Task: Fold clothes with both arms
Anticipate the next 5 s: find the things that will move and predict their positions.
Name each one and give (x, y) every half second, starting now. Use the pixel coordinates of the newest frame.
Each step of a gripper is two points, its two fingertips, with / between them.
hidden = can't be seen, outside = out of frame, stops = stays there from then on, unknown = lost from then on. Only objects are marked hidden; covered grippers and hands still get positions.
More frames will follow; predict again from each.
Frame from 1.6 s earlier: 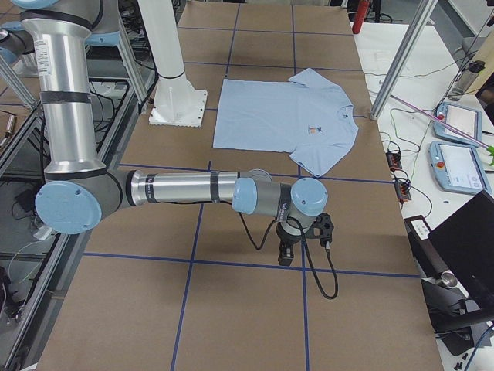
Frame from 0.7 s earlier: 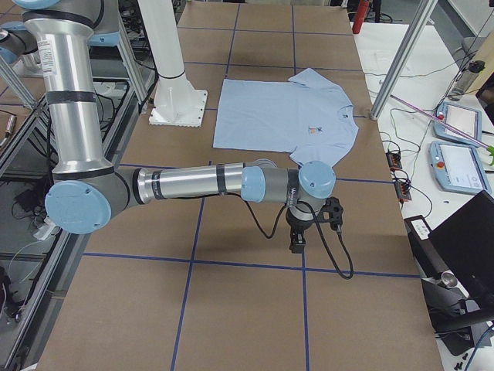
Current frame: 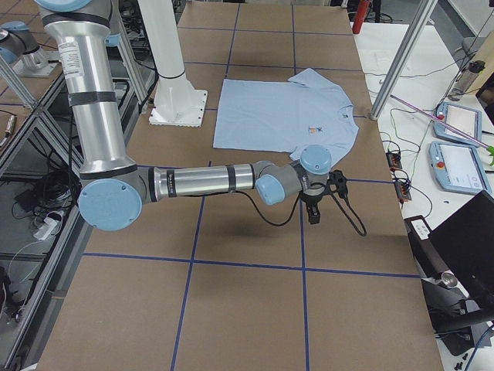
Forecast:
robot's right gripper: (306, 197)/(311, 219) (312, 175)/(319, 193) (317, 163)/(323, 180) (316, 160)/(322, 175) (314, 165)/(320, 179) (315, 170)/(319, 180) (318, 175)/(318, 175) (317, 154)/(317, 154) (314, 125)/(314, 125) (324, 121)/(324, 122) (321, 113)/(322, 123)

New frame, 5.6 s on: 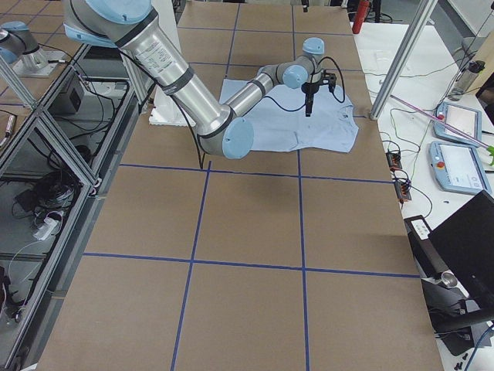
robot's left gripper: (306, 9)/(305, 14) (305, 34)/(306, 40) (306, 56)/(309, 62) (309, 62)/(312, 69) (309, 65)/(312, 72) (309, 67)/(311, 72) (310, 68)/(311, 72) (310, 69)/(311, 70) (310, 70)/(310, 70) (310, 81)/(310, 81) (318, 94)/(319, 95)
robot's right gripper: (308, 103)/(307, 117) (306, 115)/(306, 129) (307, 123)/(309, 138) (307, 125)/(309, 140) (308, 125)/(309, 141) stops

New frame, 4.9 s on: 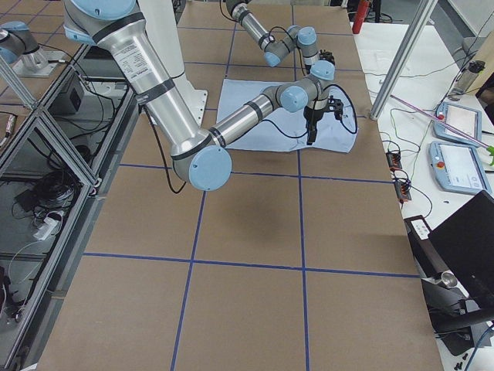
robot's left gripper: (318, 93)/(318, 93) (319, 97)/(319, 98) (319, 97)/(320, 99) (316, 92)/(320, 98) (299, 77)/(302, 83) (278, 61)/(279, 67) (266, 58)/(266, 63) stops
robot's right gripper: (307, 129)/(309, 144) (306, 129)/(308, 145) (306, 129)/(307, 145) (305, 128)/(307, 144) (289, 127)/(291, 143) (252, 135)/(252, 151) (224, 134)/(221, 150) (216, 134)/(214, 149) (217, 135)/(215, 149) (218, 138)/(217, 149) (219, 143)/(218, 146)

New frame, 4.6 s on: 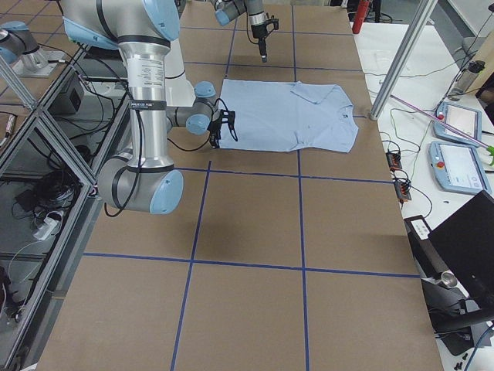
robot's left gripper: (265, 58)/(265, 63) (265, 58)/(264, 63) (265, 59)/(264, 64) (265, 59)/(264, 64) (265, 59)/(264, 64) (265, 59)/(264, 64) (259, 62)/(260, 67) (230, 75)/(233, 82) (222, 77)/(224, 86) stops
robot's right gripper: (219, 139)/(217, 148) (219, 143)/(218, 146) (219, 141)/(218, 150) (219, 142)/(217, 152) (219, 145)/(217, 151) (218, 148)/(218, 148) (218, 143)/(218, 143) (219, 139)/(218, 139) stops

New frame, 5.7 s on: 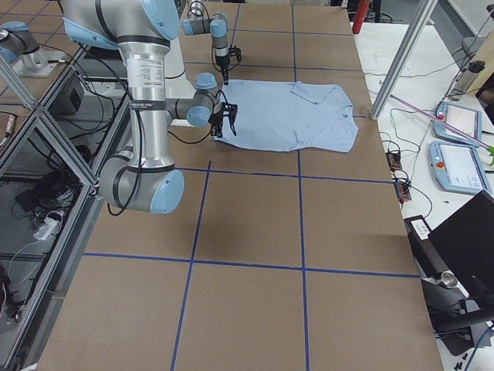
light blue T-shirt: (285, 116) (284, 115) (283, 114) (275, 113) (274, 113) (274, 113) (273, 114) (278, 113) (283, 112) (288, 112) (289, 113)
robot's left gripper: (225, 81)/(226, 86) (226, 83)/(226, 84) (224, 80)/(224, 80) (216, 76)/(216, 76) (199, 64)/(199, 64) (208, 63)/(208, 63) (239, 63)/(239, 63) (261, 61)/(261, 61) (287, 65)/(287, 66) (300, 71)/(300, 72) (305, 77)/(305, 77)
robot's right gripper: (220, 137)/(220, 137) (221, 137)/(221, 137) (219, 135)/(219, 135) (206, 127)/(206, 128) (195, 122)/(195, 122) (208, 121)/(208, 121) (240, 121)/(240, 121) (269, 124)/(269, 124) (293, 124)/(293, 124) (312, 132)/(312, 132) (318, 133)/(318, 133)

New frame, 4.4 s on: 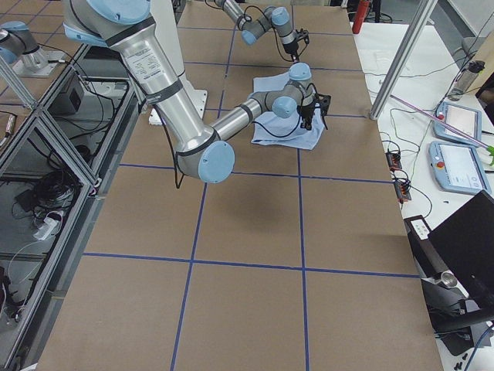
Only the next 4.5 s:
robot's left gripper: (298, 69)/(298, 69) (304, 76)/(304, 77) (306, 78)/(306, 78) (308, 77)/(308, 78) (309, 77)/(309, 77) (309, 75)/(309, 79) (309, 70)/(310, 78) (306, 64)/(307, 71) stops
robot's right gripper: (308, 129)/(308, 129) (317, 134)/(317, 134) (323, 128)/(323, 129) (323, 134)/(323, 134) (321, 135)/(321, 136) (322, 132)/(320, 138) (317, 125)/(313, 139) (279, 128)/(275, 145) (261, 135)/(257, 150) (262, 137)/(259, 150)

